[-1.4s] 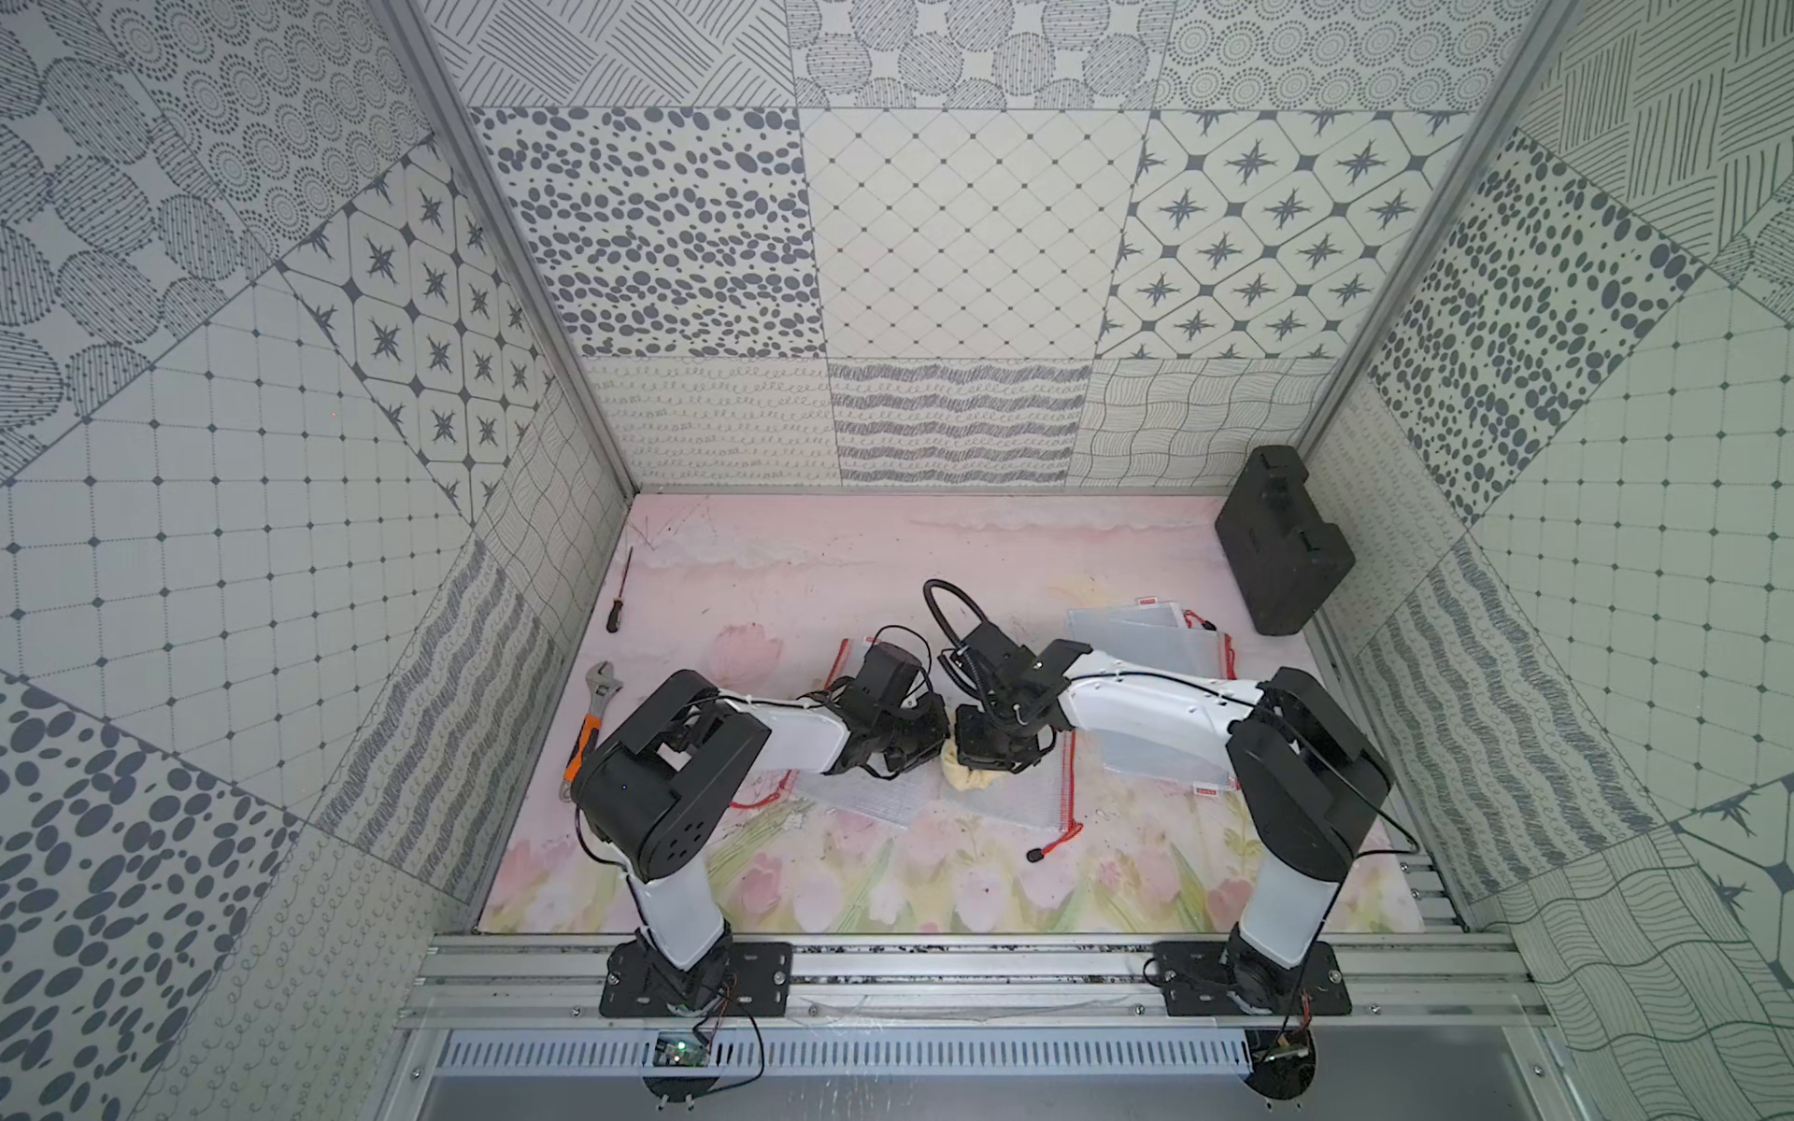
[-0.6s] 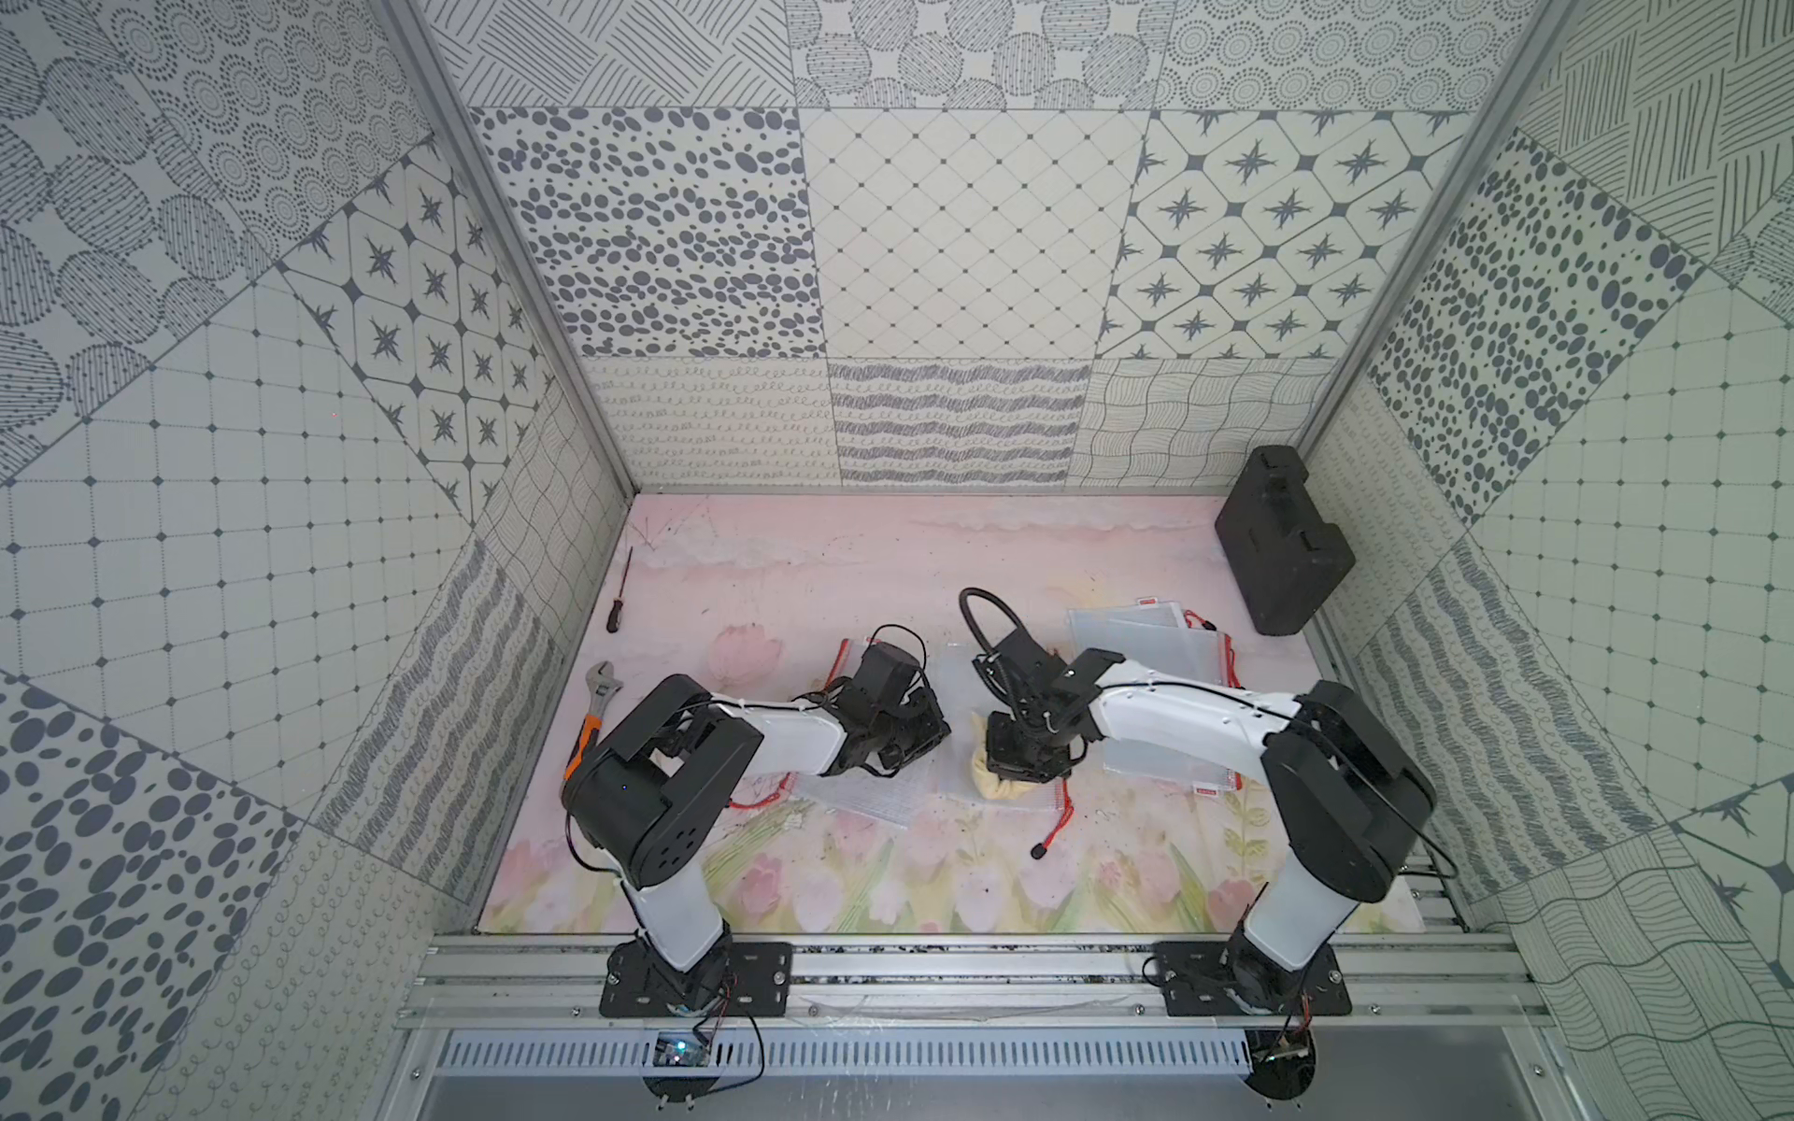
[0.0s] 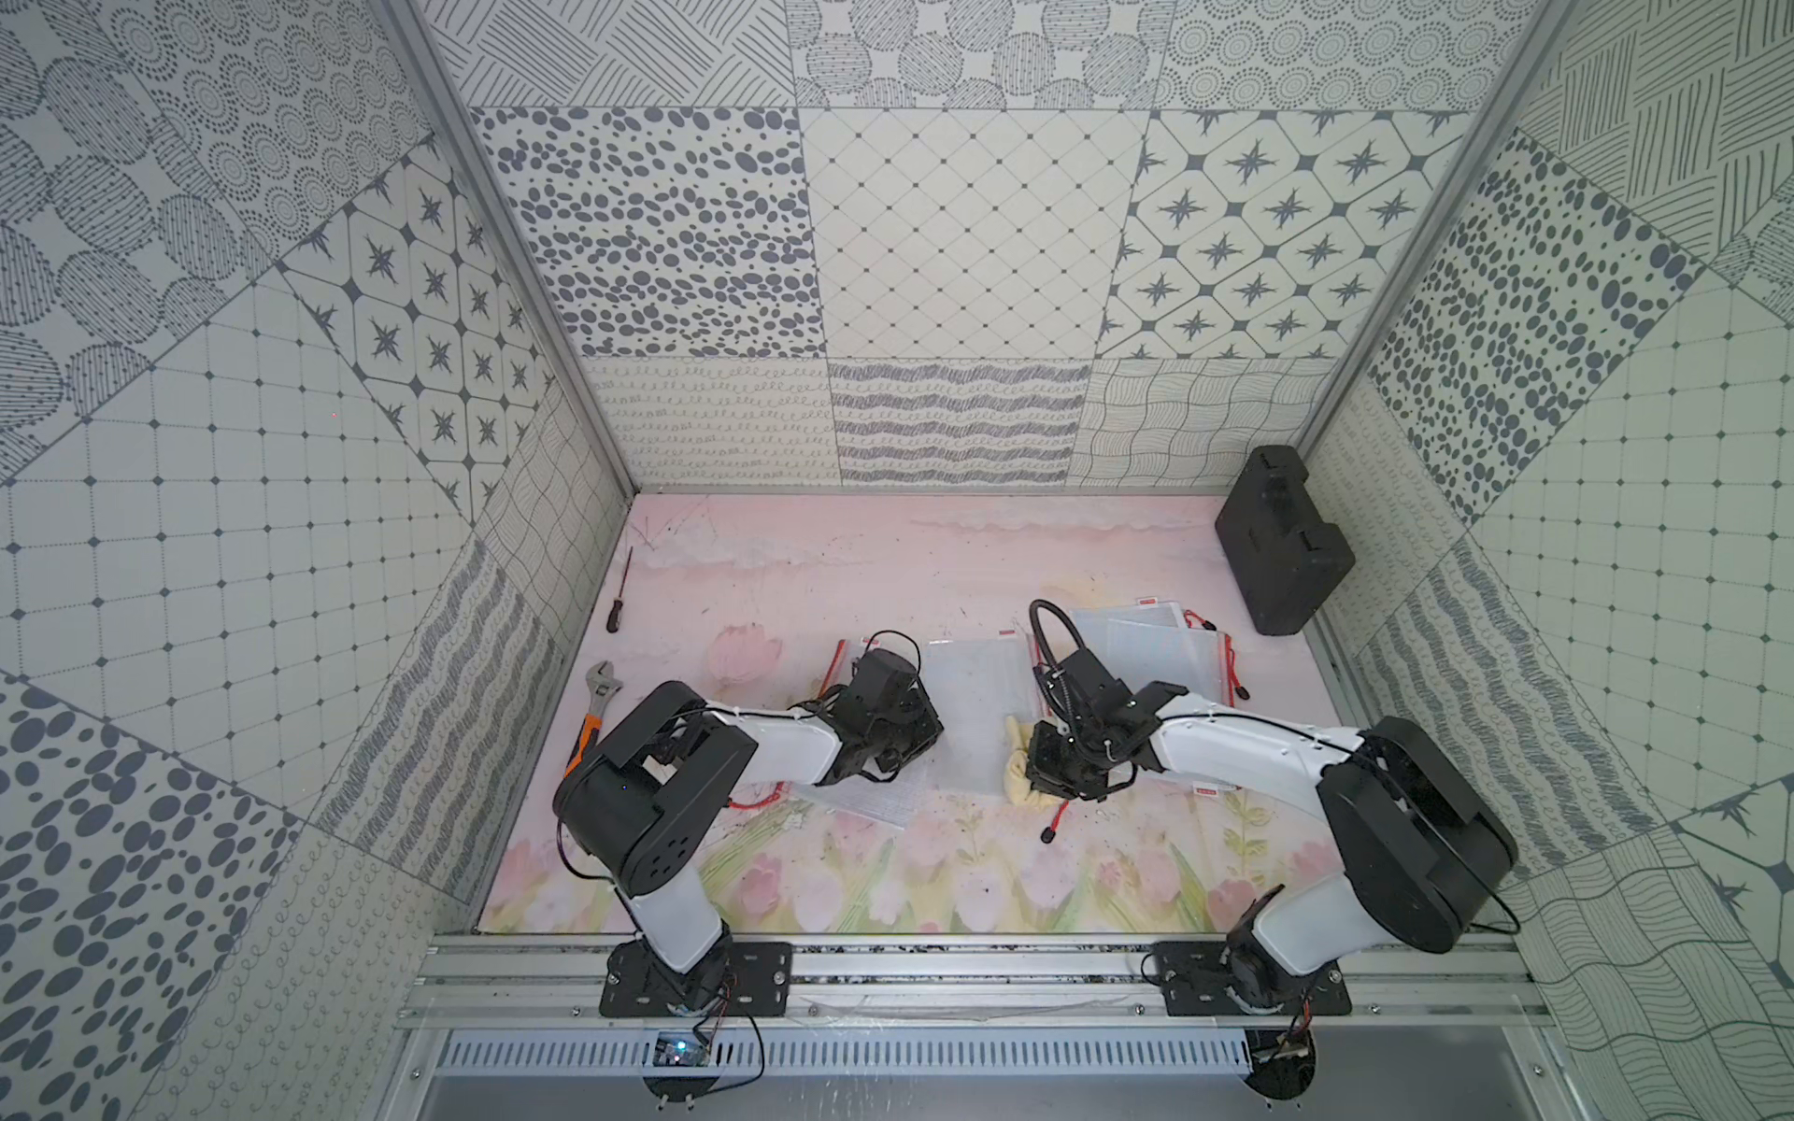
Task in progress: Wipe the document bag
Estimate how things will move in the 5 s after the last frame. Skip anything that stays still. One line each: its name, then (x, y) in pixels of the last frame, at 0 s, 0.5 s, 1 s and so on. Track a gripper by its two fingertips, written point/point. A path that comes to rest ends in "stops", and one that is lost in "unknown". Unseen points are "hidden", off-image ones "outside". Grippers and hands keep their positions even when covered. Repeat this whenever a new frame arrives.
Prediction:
yellow cloth: (1029, 762) (1050, 767) (1071, 772) (1017, 752) (1029, 727) (1138, 594) (1281, 617) (1365, 633) (1292, 638) (1162, 659) (1118, 666)
translucent document bag with red zipper: (975, 715) (974, 710) (973, 705) (974, 703) (979, 702) (1001, 698) (1102, 661) (1141, 682) stops
robot's left gripper: (938, 728)/(938, 728) (936, 725)/(936, 725) (938, 722)/(938, 722) (941, 715)/(941, 715) (944, 714)/(944, 714) (983, 673)/(983, 673) (1098, 647)/(1098, 647) (1163, 646)/(1164, 646) (1089, 654)/(1125, 654) (903, 599)/(968, 601) (779, 663)/(835, 666)
robot's right gripper: (1028, 786)/(1031, 788) (941, 778)/(944, 779) (1044, 788)/(1047, 789) (980, 752)/(982, 753) (1056, 757)/(1058, 759) (1121, 623)/(1124, 624) (1261, 644)/(1264, 647) (1359, 662)/(1363, 665) (1278, 666)/(1282, 668) (1142, 692)/(1146, 694) (1101, 689)/(1104, 691)

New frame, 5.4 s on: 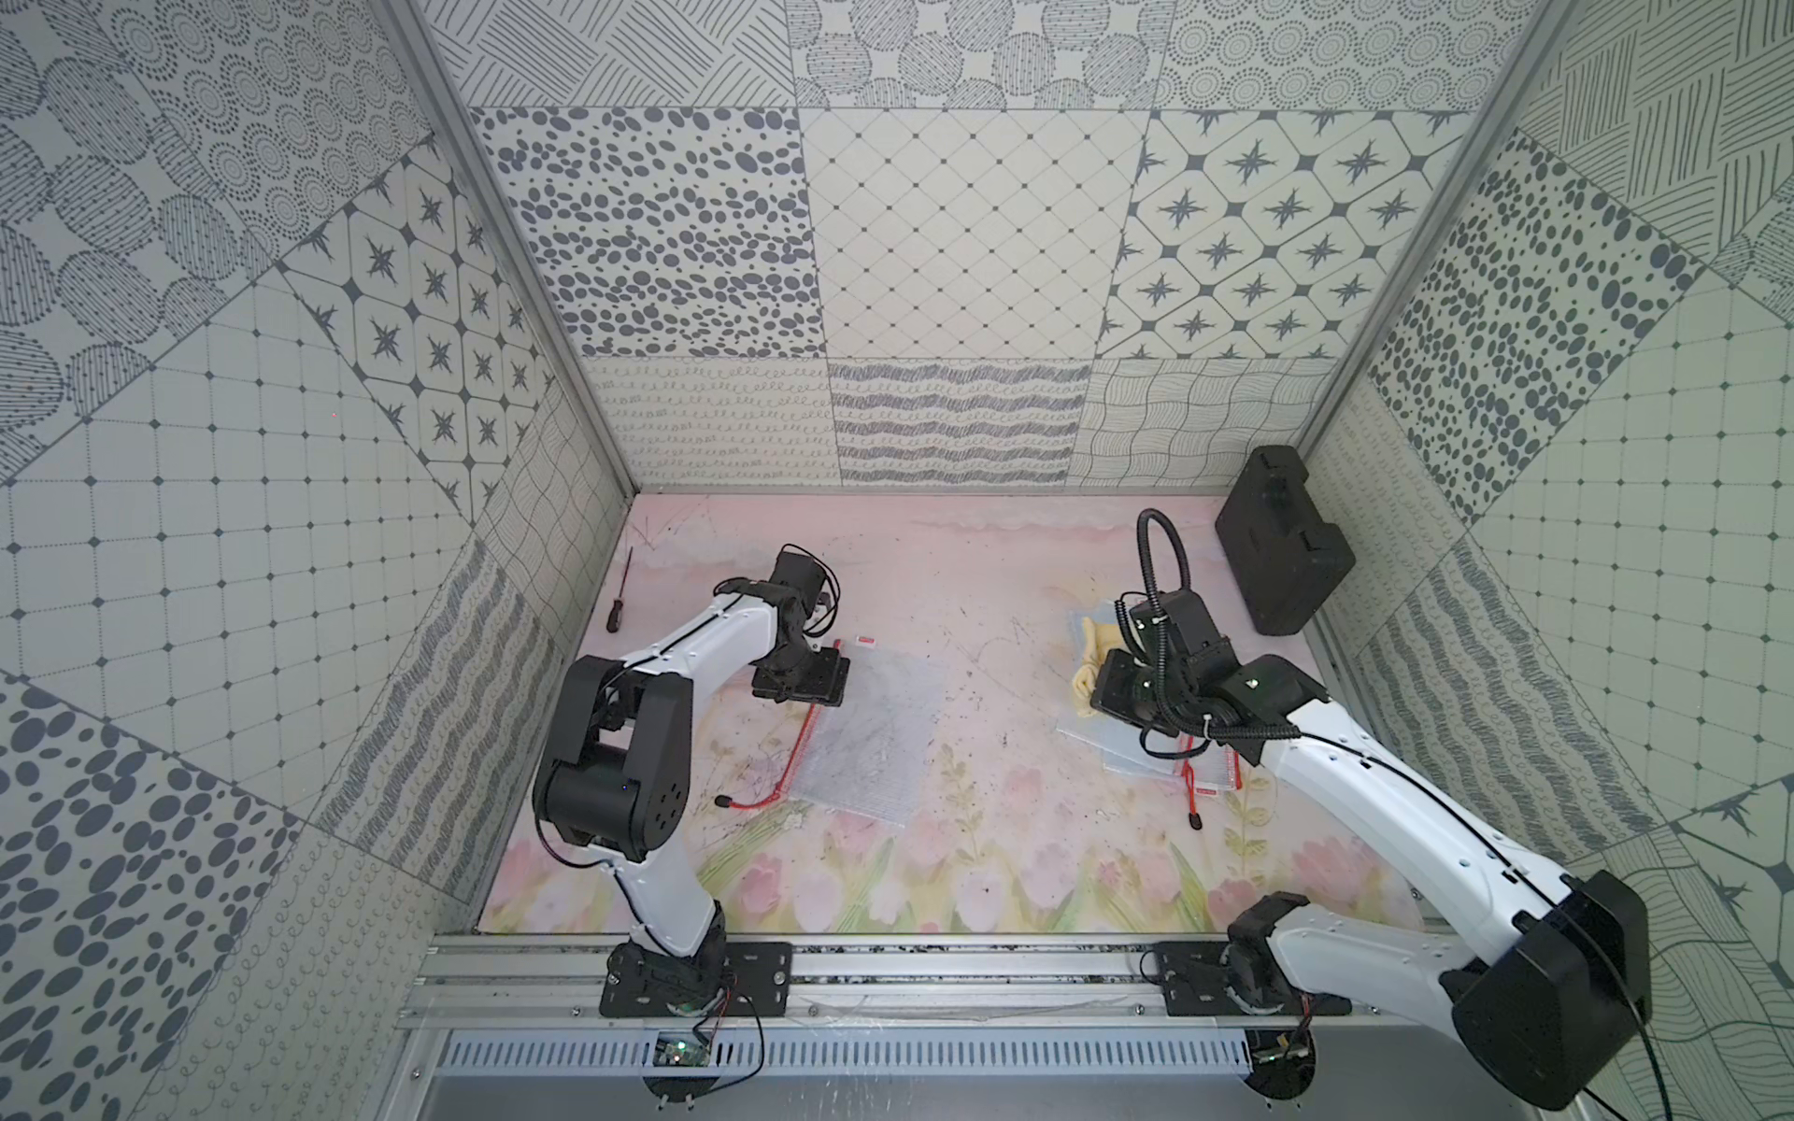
yellow cloth: (1102, 667) (1099, 667) (1099, 667) (1099, 667) (1042, 678) (985, 689) (942, 689) (936, 675) (964, 668) (1019, 671) (1038, 681)
translucent document bag with red zipper: (869, 729) (869, 729) (869, 729) (875, 726) (912, 736) (950, 745) (973, 751) stops
robot's left gripper: (792, 694)/(840, 699) (802, 711)/(830, 715) (809, 713)/(820, 714) (821, 713)/(821, 713) (883, 716)/(883, 716) (905, 750)/(905, 750) stops
robot's right gripper: (1094, 689)/(1097, 691) (1091, 692)/(1094, 693) (1091, 692)/(1094, 693) (1088, 694)/(1091, 695) (973, 734)/(976, 734) (929, 763)/(933, 763) (938, 669)/(941, 670) (910, 687)/(912, 688) (994, 673)/(996, 674) (992, 687)/(994, 688) (930, 697)/(932, 698)

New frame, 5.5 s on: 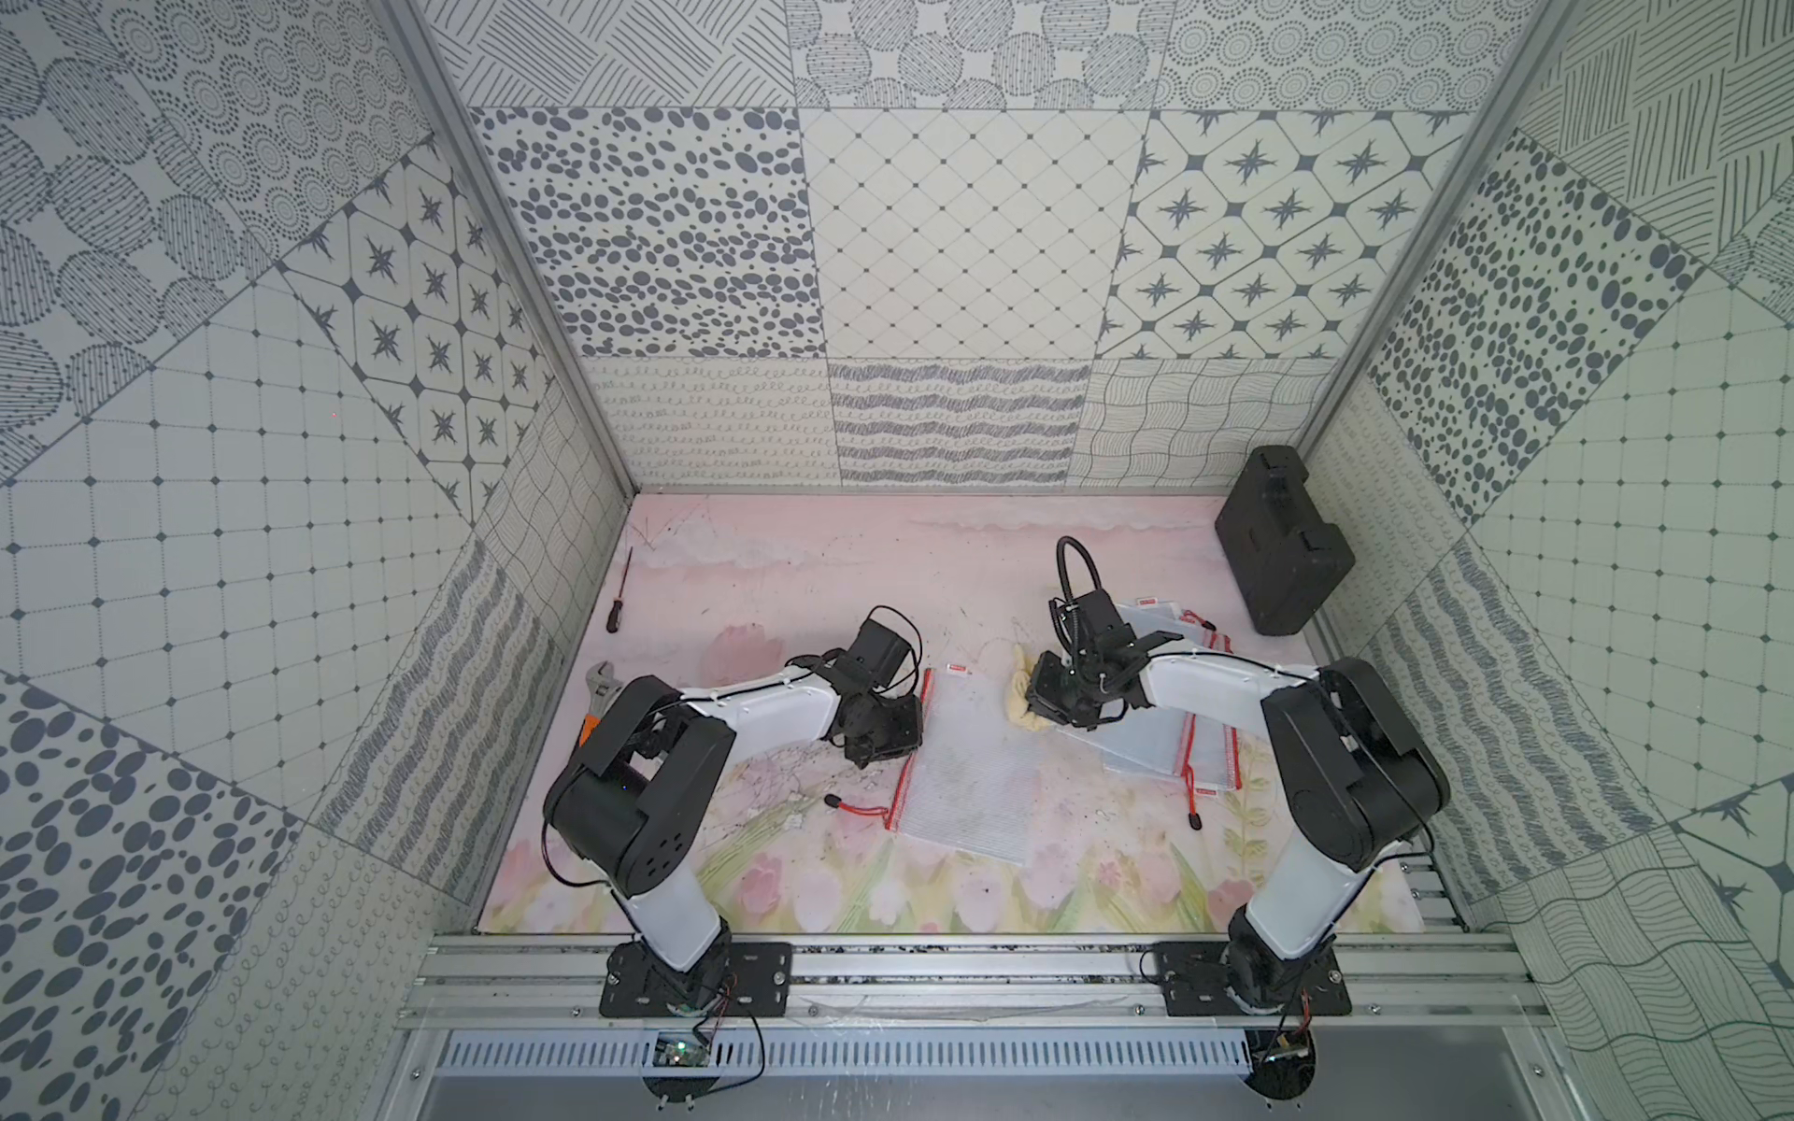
yellow cloth: (1034, 692) (1012, 706) (1034, 717) (992, 725) (995, 737) (966, 748) (998, 750) (1019, 759) (989, 754) (966, 730) (1022, 682)
translucent document bag with red zipper: (973, 759) (975, 759) (978, 759) (978, 754) (978, 748) (978, 736) (974, 726) stops
robot's right gripper: (1023, 707)/(1026, 709) (936, 729)/(938, 730) (1027, 735)/(1030, 737) (971, 743)/(974, 744) (965, 752)/(968, 753) (1012, 752)/(1015, 753) (920, 785)/(923, 785) (1024, 779)/(1027, 781) (967, 776)/(969, 777) (976, 744)/(979, 745) (1009, 695)/(1012, 696)

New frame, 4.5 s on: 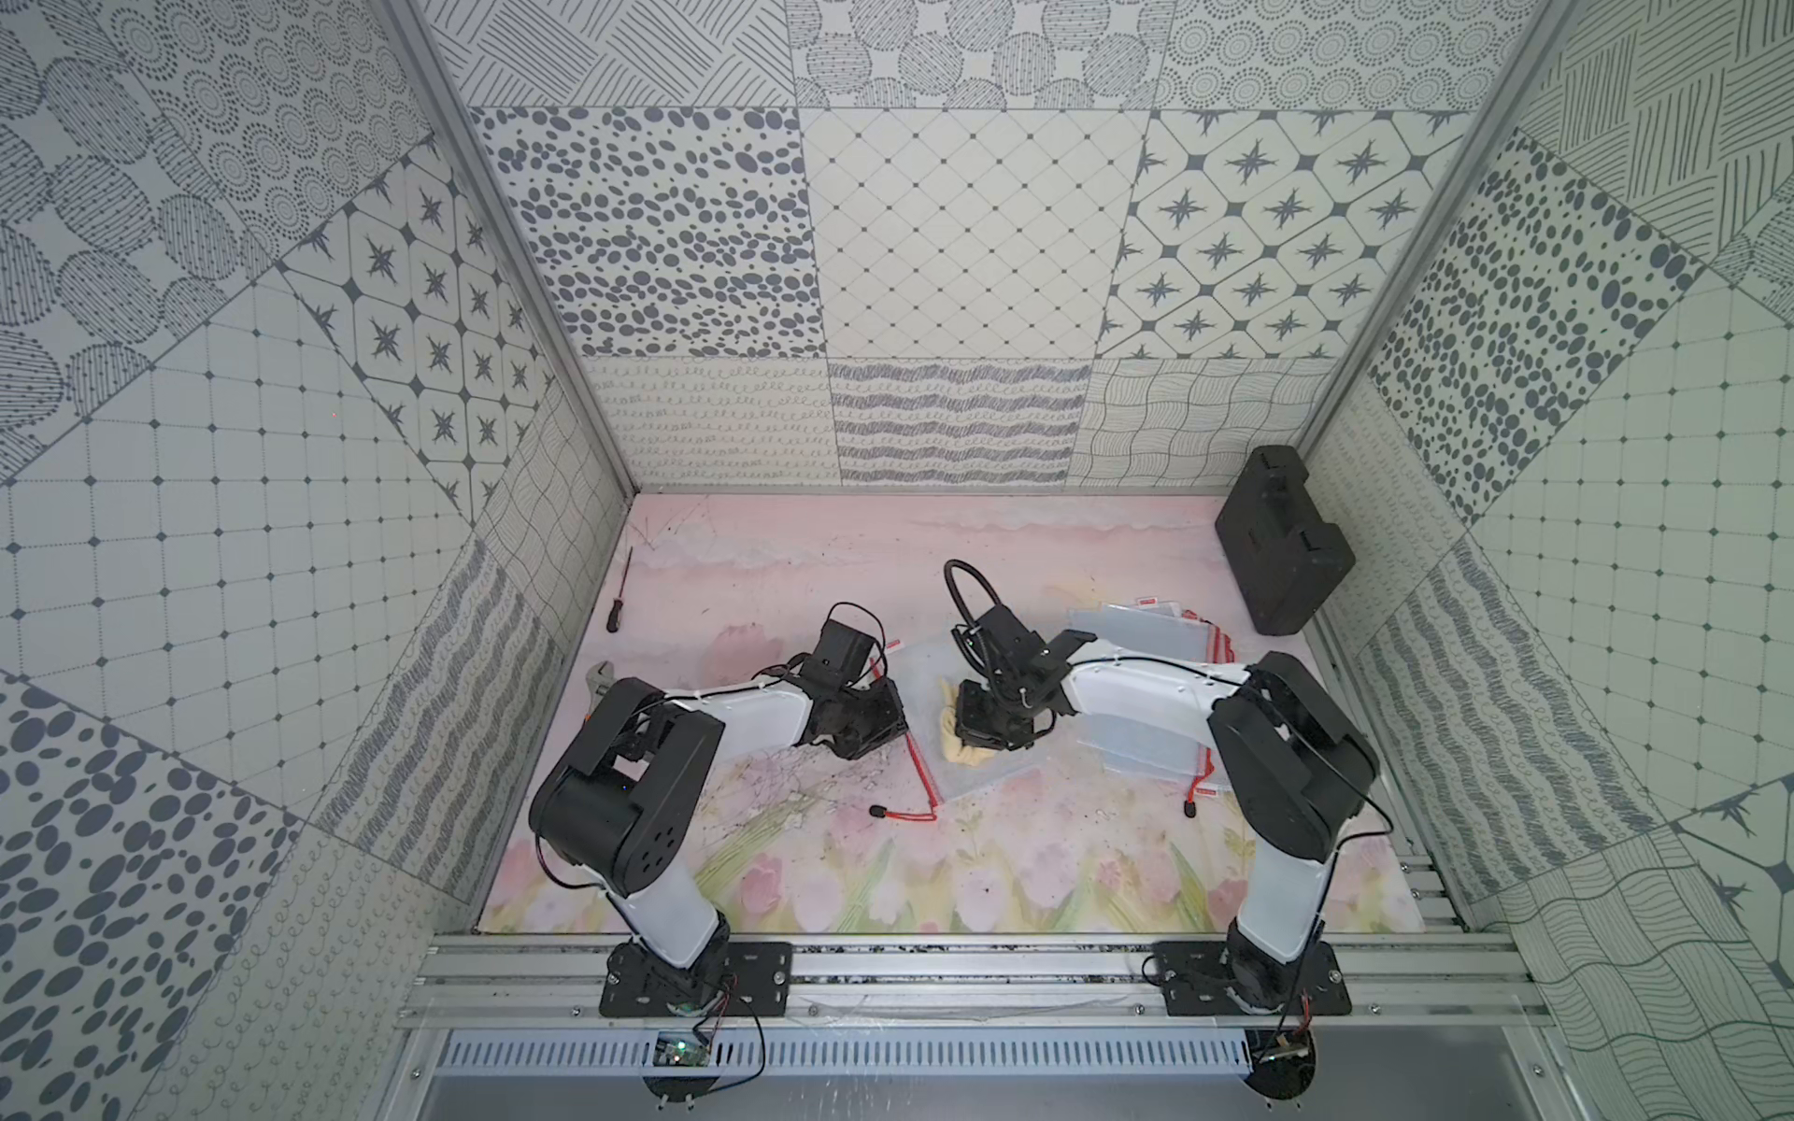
yellow cloth: (964, 729) (1026, 678) (951, 682) (1055, 657) (1057, 685) (1068, 707) (1086, 712) (1034, 698) (951, 708) (956, 722) (990, 725)
translucent document bag with red zipper: (970, 715) (970, 715) (962, 715) (912, 697) (782, 633) (821, 661) (876, 701) (895, 716) (893, 716) (923, 722) (956, 728)
robot's left gripper: (905, 728)/(905, 728) (902, 730)/(902, 730) (901, 733)/(901, 733) (864, 706)/(864, 706) (745, 630)/(745, 630) (784, 640)/(784, 640) (938, 676)/(944, 679) (857, 683)/(905, 688) (783, 696)/(822, 680) (818, 692)/(848, 677) (878, 718)/(903, 712)
robot's right gripper: (961, 739)/(964, 740) (1015, 693)/(1017, 694) (920, 694)/(923, 695) (1048, 674)/(1051, 675) (1050, 701)/(1053, 703) (1060, 723)/(1063, 724) (1078, 724)/(1081, 725) (1061, 723)/(1064, 724) (912, 712)/(914, 713) (957, 757)/(960, 757) (1006, 741)/(1009, 741)

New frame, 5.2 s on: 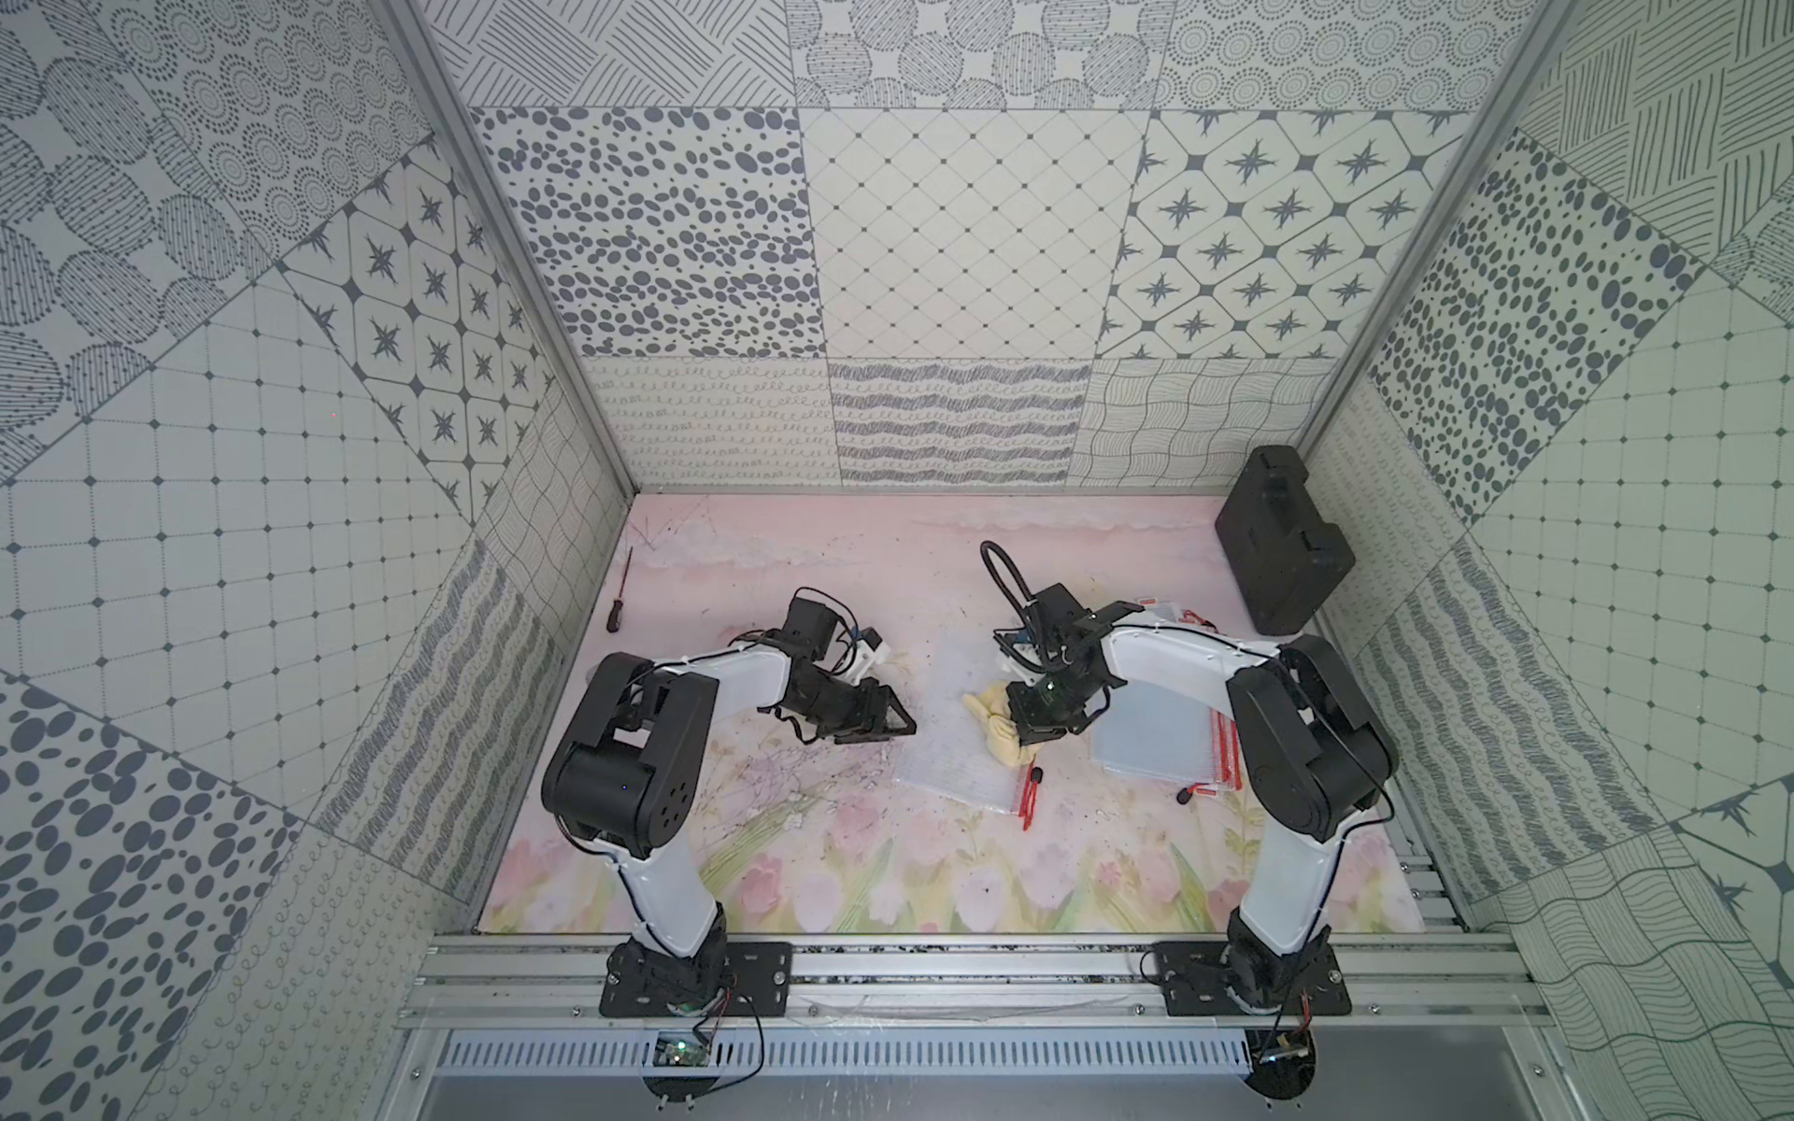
yellow cloth: (998, 726) (1000, 728) (1001, 730) (1000, 730) (979, 732) (949, 733) (951, 668) (943, 660) (945, 661) (1021, 669) (1012, 689)
translucent document bag with red zipper: (964, 729) (984, 729) (997, 729) (1001, 729) (1000, 730) (994, 727) (991, 725) (992, 729) (994, 736) (1000, 748) (1002, 752)
robot's left gripper: (892, 735)/(915, 730) (924, 756)/(943, 752) (950, 768)/(968, 765) (960, 754)/(961, 754) (951, 756)/(951, 756) (950, 766)/(950, 766) stops
robot's right gripper: (1007, 745)/(1010, 744) (1008, 747)/(1011, 747) (1006, 748)/(1008, 748) (1005, 752)/(1008, 752) (1002, 746)/(1004, 746) (951, 751)/(954, 751) (955, 652)/(958, 653) (932, 695)/(935, 696) (939, 641)/(942, 642) (1029, 705)/(1032, 707) (968, 699)/(971, 700)

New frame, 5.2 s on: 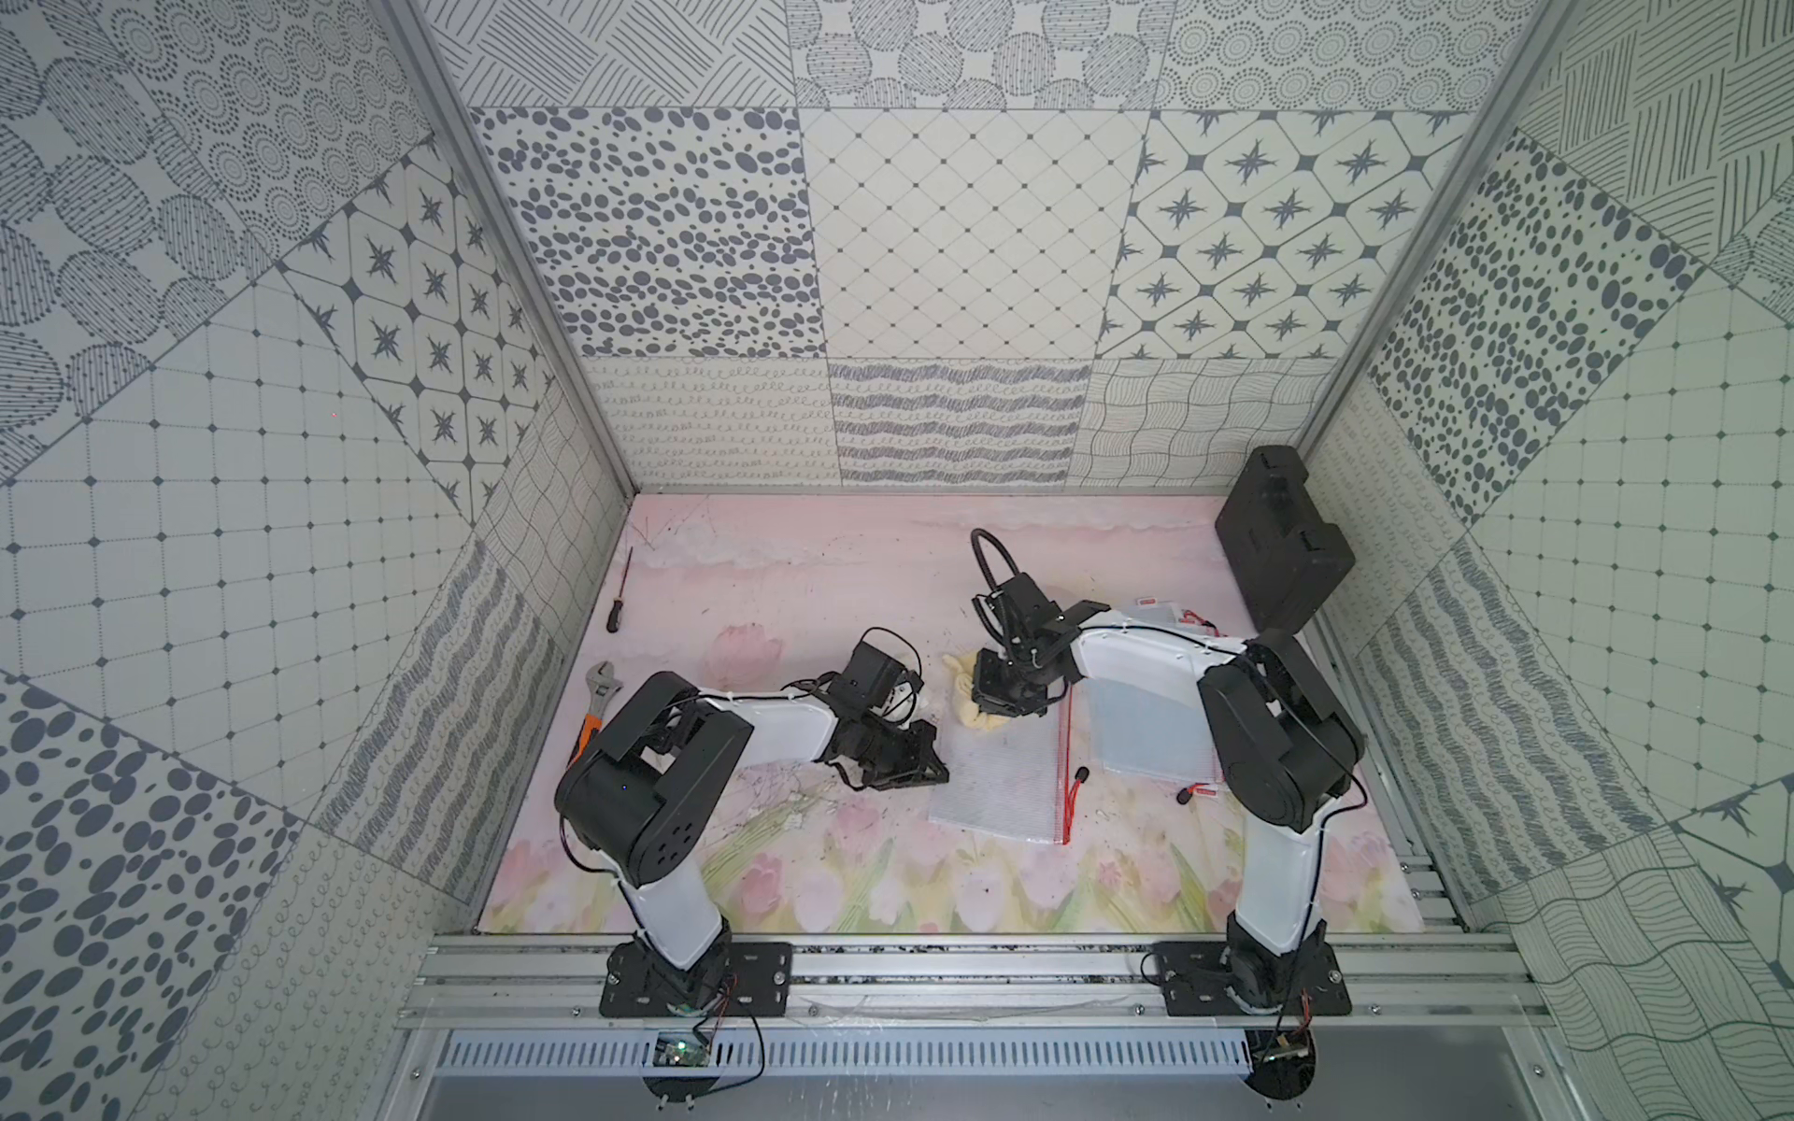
yellow cloth: (975, 692) (1047, 692) (1001, 705) (956, 717) (984, 717) (1044, 720) (1009, 728) (984, 734) (999, 737) (994, 743) (925, 768)
translucent document bag with red zipper: (1001, 751) (1005, 749) (1003, 739) (1001, 729) (1005, 747) (1006, 744) (1006, 747) (988, 733) (972, 714) stops
robot's left gripper: (945, 779)/(946, 778) (948, 774)/(948, 774) (947, 771)/(947, 771) (948, 770)/(948, 770) (953, 766)/(953, 766) (952, 765)/(952, 765) (952, 764)/(953, 764) (942, 759)/(942, 759) (916, 747)/(916, 746) stops
robot's right gripper: (978, 706)/(981, 707) (1004, 713)/(1007, 714) (1054, 723)/(1057, 724) (956, 733)/(959, 734) (1035, 733)/(1038, 734) (1025, 739)/(1028, 740) (995, 749)/(998, 749) (1057, 750)/(1060, 751) (945, 766)/(948, 766) (1021, 759)/(1024, 760) (932, 777)/(935, 777)

